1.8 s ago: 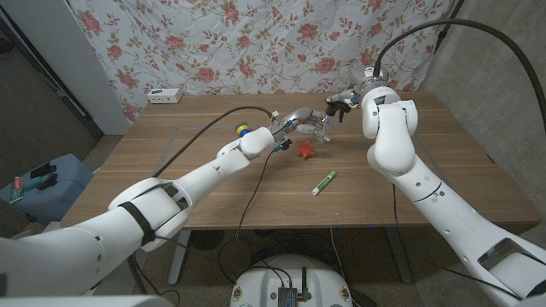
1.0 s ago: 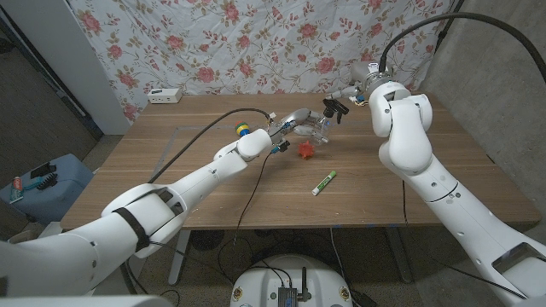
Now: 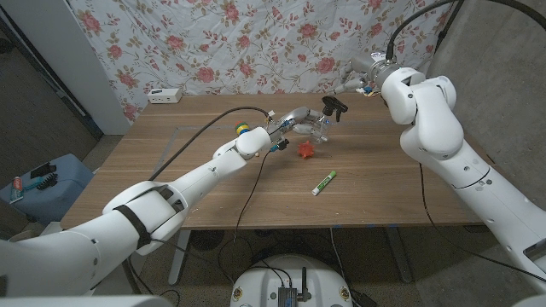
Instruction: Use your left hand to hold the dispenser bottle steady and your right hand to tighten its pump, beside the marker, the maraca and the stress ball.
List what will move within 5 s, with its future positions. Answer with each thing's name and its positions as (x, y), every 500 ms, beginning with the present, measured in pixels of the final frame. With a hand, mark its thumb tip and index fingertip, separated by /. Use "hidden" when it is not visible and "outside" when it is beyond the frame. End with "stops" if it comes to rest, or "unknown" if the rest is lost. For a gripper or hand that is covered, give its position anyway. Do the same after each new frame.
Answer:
clear spray bottle with black trigger: (322, 124) (322, 124) (321, 124) (320, 124) (319, 124) (319, 124) (317, 124) (314, 124) (310, 124) (306, 125) (302, 127)
left robot hand: (327, 139)/(328, 122) (327, 138)/(328, 121) (326, 139)/(327, 122) (325, 139)/(325, 122) (324, 140)/(324, 122) (323, 140)/(323, 122) (323, 140)/(322, 122) (321, 139)/(318, 122) (319, 138)/(313, 121) (317, 139)/(310, 122) (313, 140)/(306, 125)
right robot hand: (332, 92)/(336, 79) (337, 94)/(338, 77) (342, 95)/(336, 76) (344, 96)/(335, 77) (344, 98)/(331, 79) (342, 99)/(329, 81) (345, 94)/(333, 75) (350, 87)/(344, 65) (349, 85)/(353, 65) (344, 89)/(358, 74) (341, 93)/(357, 84)

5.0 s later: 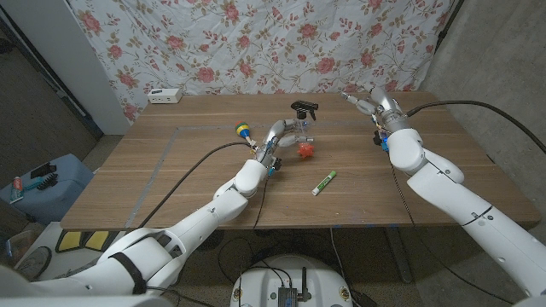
clear spray bottle with black trigger: (302, 127) (299, 130) (297, 133) (294, 136) (292, 140) (290, 143) (287, 145) (286, 145) stops
left robot hand: (313, 140)/(306, 125) (311, 142)/(304, 127) (308, 145)/(300, 130) (305, 148)/(297, 134) (303, 151)/(296, 137) (301, 154)/(293, 140) (299, 156)/(291, 142) (299, 156)/(291, 142) (299, 155)/(291, 142) (297, 155)/(289, 141) (294, 155)/(285, 141)
right robot hand: (341, 93)/(357, 84) (341, 96)/(356, 90) (342, 99)/(353, 93) (343, 101)/(350, 95) (343, 104)/(350, 98) (343, 105)/(349, 99) (344, 106)/(347, 102) (346, 107)/(348, 103) stops

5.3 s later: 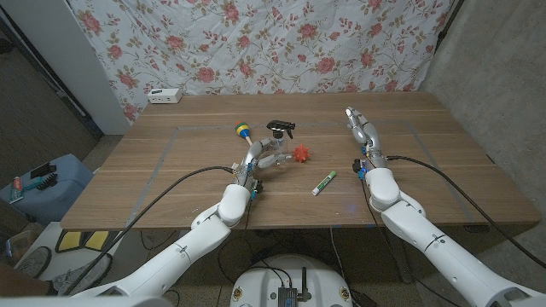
left robot hand: (292, 156)/(282, 142) (288, 159)/(278, 144) (286, 160)/(276, 146) (285, 159)/(276, 145) (284, 158)/(275, 144) (283, 158)/(275, 143) (282, 156)/(273, 142) (279, 154)/(270, 138) (278, 149)/(267, 135) (273, 141)/(263, 129) (267, 133)/(259, 124)
right robot hand: (346, 110)/(348, 107) (346, 113)/(347, 110) (343, 130)/(347, 113) (343, 130)/(348, 113) (343, 130)/(348, 113) (343, 130)/(349, 113) (344, 131)/(350, 114) (345, 131)/(351, 114) (345, 131)/(351, 114) (342, 130)/(348, 113) (340, 129)/(346, 112)

